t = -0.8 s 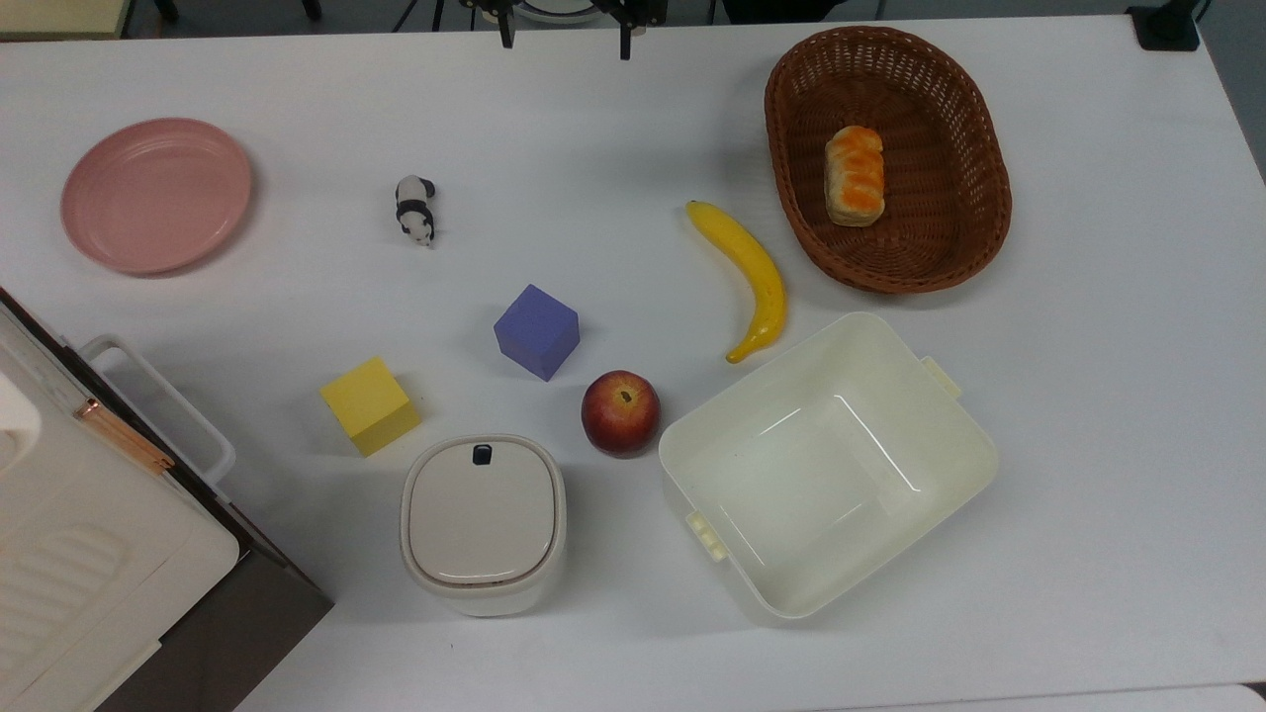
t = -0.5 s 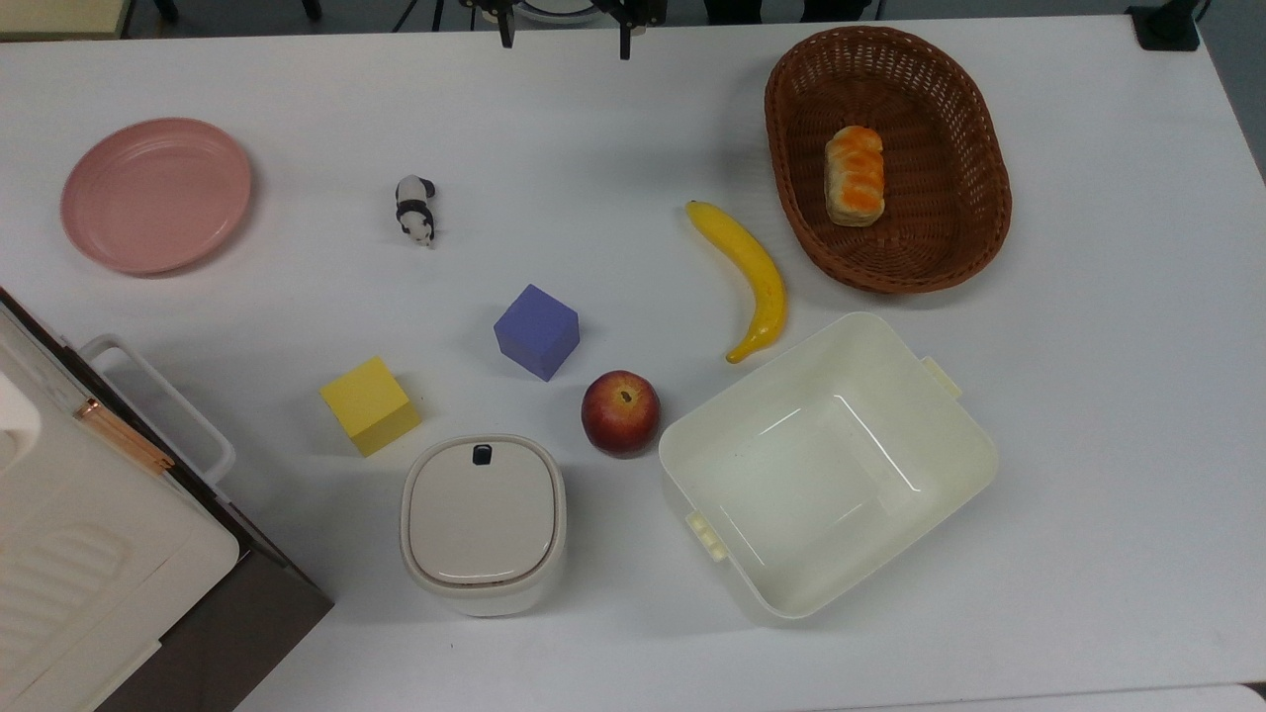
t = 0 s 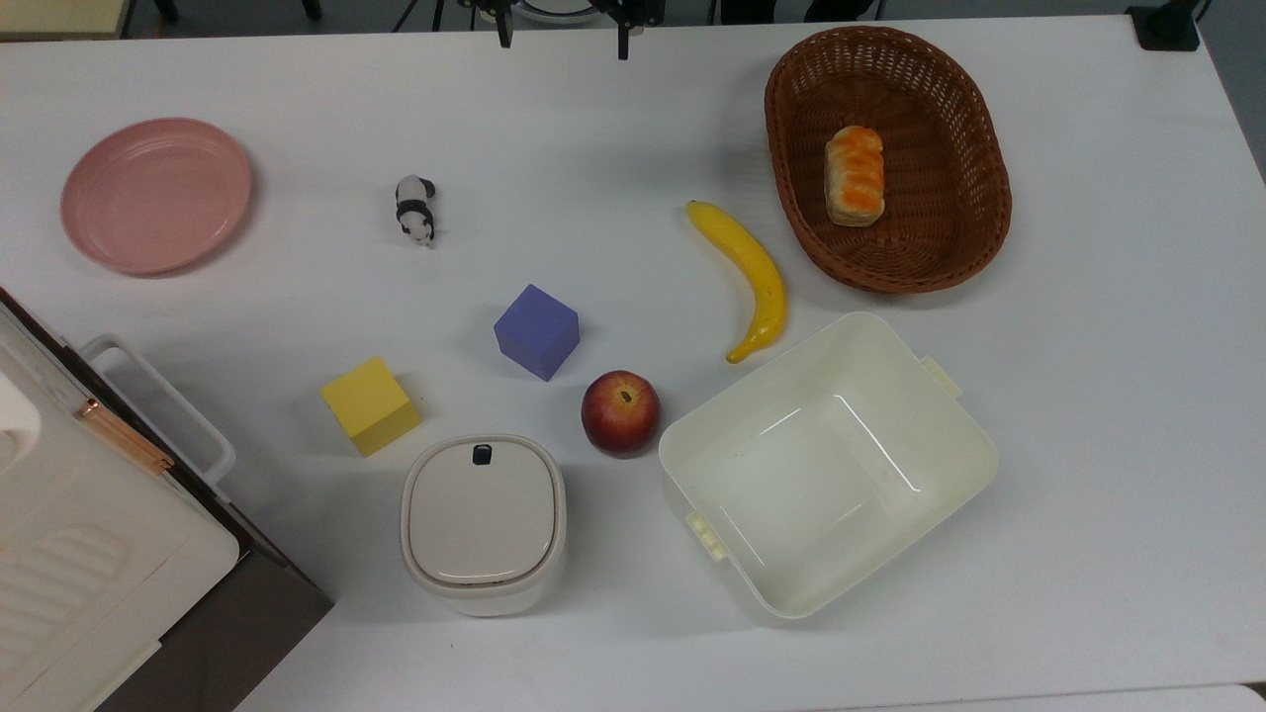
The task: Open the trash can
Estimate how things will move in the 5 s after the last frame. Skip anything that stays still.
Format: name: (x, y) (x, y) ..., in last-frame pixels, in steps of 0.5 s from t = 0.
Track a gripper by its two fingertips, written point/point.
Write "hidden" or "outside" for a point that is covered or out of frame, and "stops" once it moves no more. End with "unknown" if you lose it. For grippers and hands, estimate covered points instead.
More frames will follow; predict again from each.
gripper: (516, 44)/(622, 54) (516, 44)/(622, 54) (516, 44)/(622, 54) (516, 44)/(622, 54) (516, 44)/(622, 54) (524, 50)/(614, 58) (569, 73)/(573, 73) (561, 196)/(563, 196) (497, 346)/(501, 347) (470, 389)/(473, 390) (470, 407)/(473, 408)

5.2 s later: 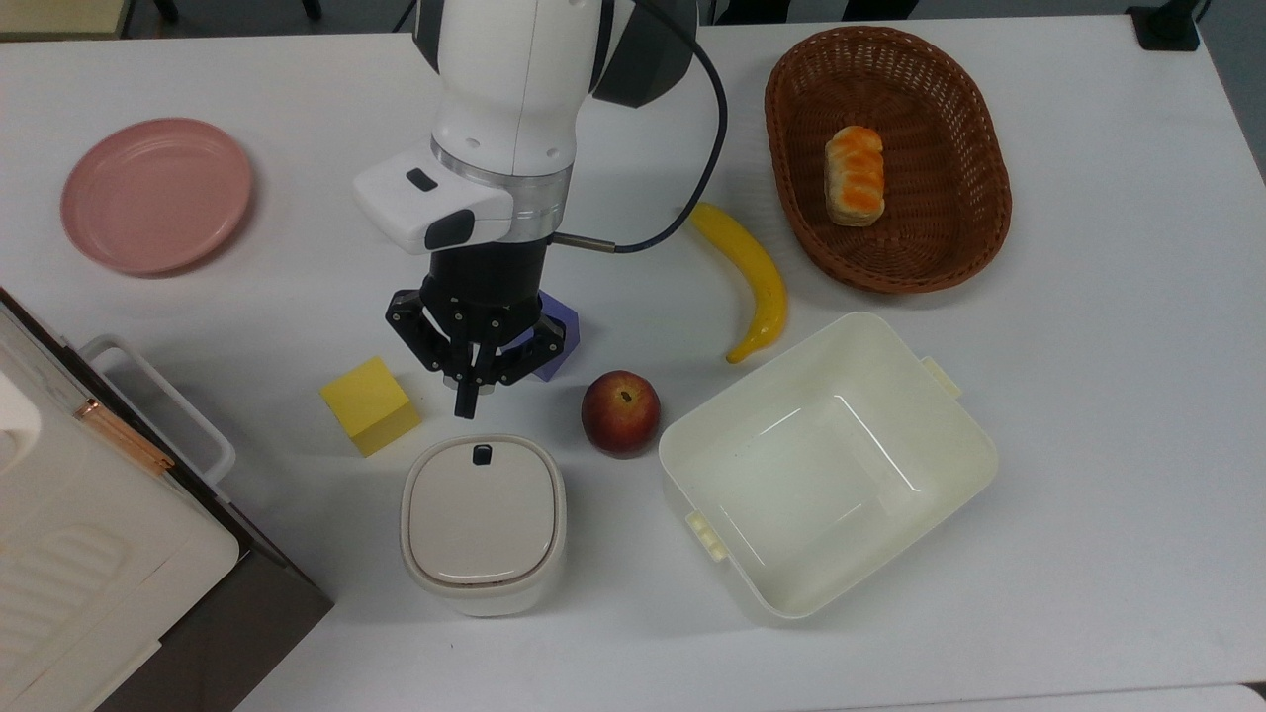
gripper: (467, 411)/(471, 412) (462, 437)/(466, 438) (467, 446)/(471, 447) (466, 452)/(471, 453) (470, 460)/(475, 461) (467, 462)/(472, 463) (469, 464)/(475, 465) (469, 465)/(474, 466) (474, 412)/(479, 413) (554, 268)/(562, 270) (498, 65)/(554, 72)

